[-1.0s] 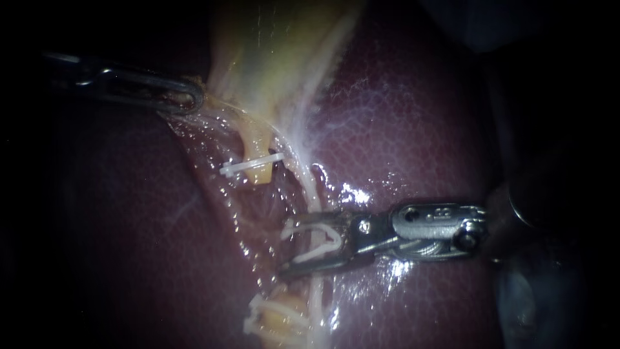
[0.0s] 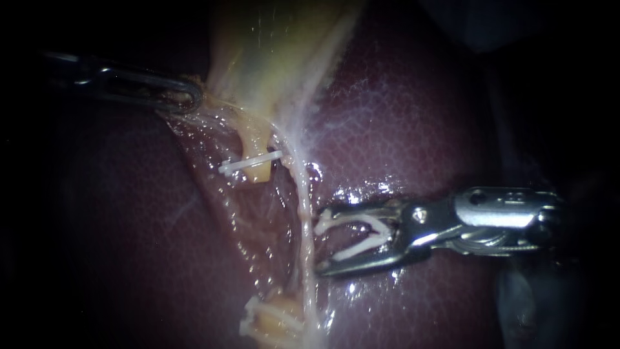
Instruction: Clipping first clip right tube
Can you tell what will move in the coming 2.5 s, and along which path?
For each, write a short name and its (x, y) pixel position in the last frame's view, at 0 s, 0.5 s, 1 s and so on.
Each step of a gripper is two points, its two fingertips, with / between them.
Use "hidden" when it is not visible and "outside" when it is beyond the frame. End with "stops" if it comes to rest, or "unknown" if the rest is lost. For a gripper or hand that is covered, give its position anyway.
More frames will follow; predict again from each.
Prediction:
white surgical clip: (355, 236) (351, 235) (329, 252) (312, 270) (309, 280) (304, 287)
right gripper: (322, 212)/(317, 270) (321, 215)/(316, 265) (299, 235)/(296, 283) (278, 254)/(280, 305) (274, 268)/(281, 317) (266, 284)/(271, 308)

